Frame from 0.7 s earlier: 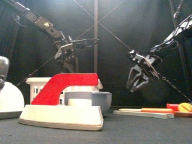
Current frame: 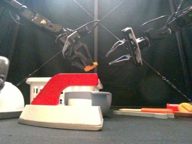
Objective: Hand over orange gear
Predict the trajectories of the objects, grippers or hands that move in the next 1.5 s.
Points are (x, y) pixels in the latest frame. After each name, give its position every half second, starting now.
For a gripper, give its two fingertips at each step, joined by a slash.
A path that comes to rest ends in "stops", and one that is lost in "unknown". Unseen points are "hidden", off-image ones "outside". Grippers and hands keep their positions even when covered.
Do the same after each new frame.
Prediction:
orange gear: (91, 66) (93, 66) (95, 65) (96, 66)
left gripper: (86, 70)/(93, 65) (88, 69)/(95, 64) (90, 69)/(96, 64) (91, 69)/(97, 64)
right gripper: (106, 56)/(109, 64) (102, 58)/(105, 65) (99, 59)/(102, 66) (96, 61)/(100, 65)

